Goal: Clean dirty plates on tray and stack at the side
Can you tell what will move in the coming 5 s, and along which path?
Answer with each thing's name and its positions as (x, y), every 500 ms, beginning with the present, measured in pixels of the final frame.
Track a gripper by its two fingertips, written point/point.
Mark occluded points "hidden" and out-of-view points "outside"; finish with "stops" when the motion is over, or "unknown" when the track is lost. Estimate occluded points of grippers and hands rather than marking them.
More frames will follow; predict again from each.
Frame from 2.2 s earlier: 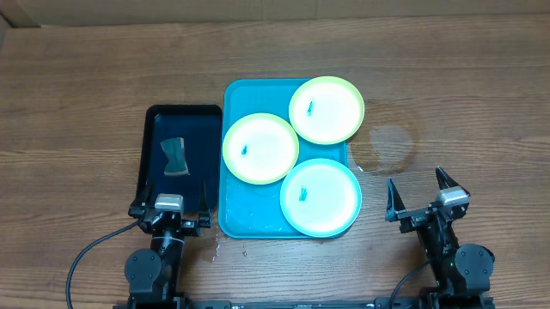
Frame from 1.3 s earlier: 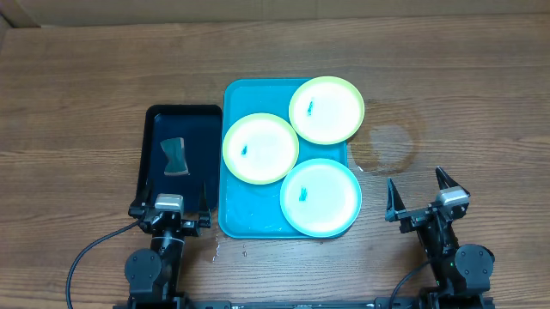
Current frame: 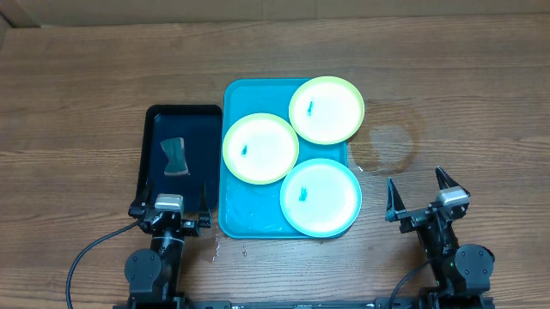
robot's left gripper: (154, 179)/(201, 183) (154, 179)/(201, 183) (154, 179)/(201, 183) (154, 179)/(201, 183) (154, 179)/(201, 183) (154, 179)/(201, 183) (154, 179)/(201, 183) (152, 178)/(200, 181) (126, 187)/(183, 190) (125, 185)/(183, 187) (169, 158)/(169, 158)

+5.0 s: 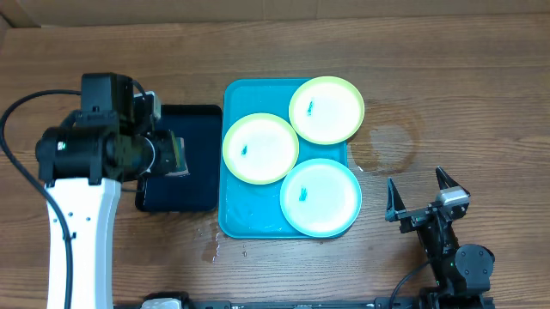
robot's left gripper: (169, 158)/(169, 158) (163, 151)/(167, 150) (171, 167)/(171, 167) (173, 163)/(176, 163) (174, 159)/(179, 158) (174, 162)/(179, 161) (175, 157)/(175, 157) (178, 173)/(178, 173) (179, 172)/(179, 171) (175, 168)/(180, 167) (159, 164)/(168, 160)
robot's right gripper: (388, 178)/(435, 168) (388, 178)/(435, 168) (388, 178)/(435, 168) (388, 178)/(435, 168) (388, 178)/(435, 168) (388, 178)/(435, 168) (388, 178)/(435, 168) (389, 176)/(437, 165) (387, 176)/(432, 165) (376, 121)/(417, 124) (326, 131)/(357, 145)

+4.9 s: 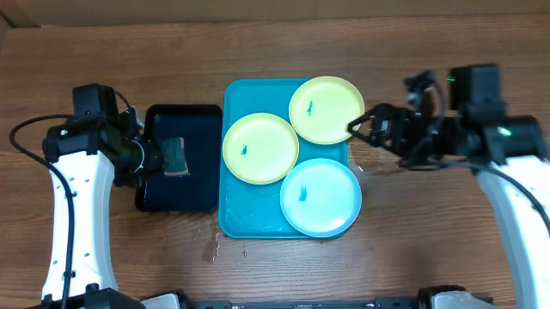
robot's right gripper: (342, 123)/(372, 138) (291, 140)/(327, 148) (295, 139)/(310, 141) (294, 149)/(305, 150) (294, 149)/(301, 149) stops

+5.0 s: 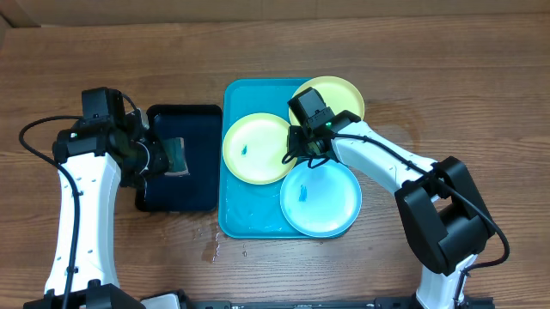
green sponge: (175, 157) (175, 157) (175, 157) (175, 157) (175, 157) (175, 157) (175, 157) (176, 146) (176, 130) (178, 138) (183, 132)
robot's left gripper: (159, 168)/(171, 162) (159, 168)/(171, 162) (161, 166)/(169, 162) (157, 161)/(160, 160) (165, 158)/(171, 157) (170, 157)/(180, 154) (172, 161)/(181, 160) (181, 164)/(182, 164) (175, 137)/(175, 136) (180, 144)/(180, 144) (178, 136)/(179, 136)

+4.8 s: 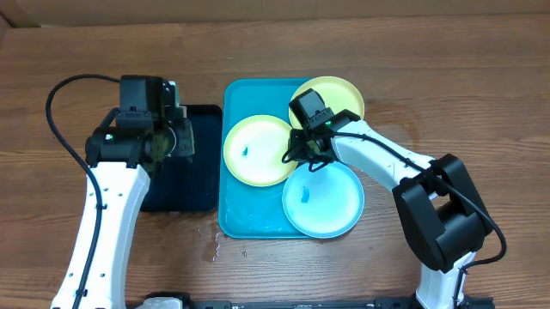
green sponge: (180, 130) (189, 136) (186, 134) (202, 136) (223, 140) (243, 143) (247, 146) (260, 154) (263, 145) (258, 141) (257, 148)
robot's left gripper: (176, 136)/(176, 136) (185, 140)/(185, 140) (182, 142)/(182, 142) (192, 112)/(192, 112) (237, 131)/(237, 131) (248, 145)/(248, 145) (247, 151)/(247, 151) (254, 154)/(254, 154) (272, 155)/(272, 155) (252, 147)/(252, 147) (254, 159)/(254, 159)

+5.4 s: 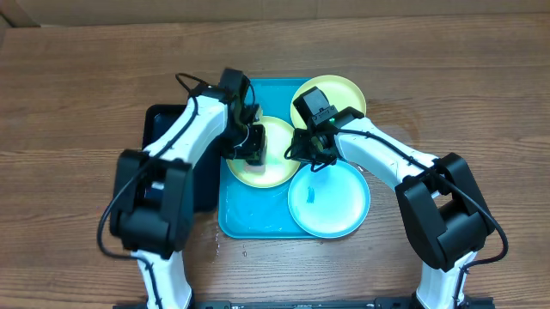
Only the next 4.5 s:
green sponge: (255, 154) (248, 153) (258, 143) (258, 143) (249, 147) (260, 152) (264, 154) (254, 151) (266, 154) (254, 146)
robot's left gripper: (257, 157)/(258, 157) (245, 151)/(245, 151) (266, 161)/(266, 161) (254, 144)/(254, 144) (246, 147)/(246, 147) (254, 151)/(254, 151) (271, 137)/(271, 137) (251, 147)/(251, 147) (269, 158)/(269, 158) (258, 141)/(258, 141)

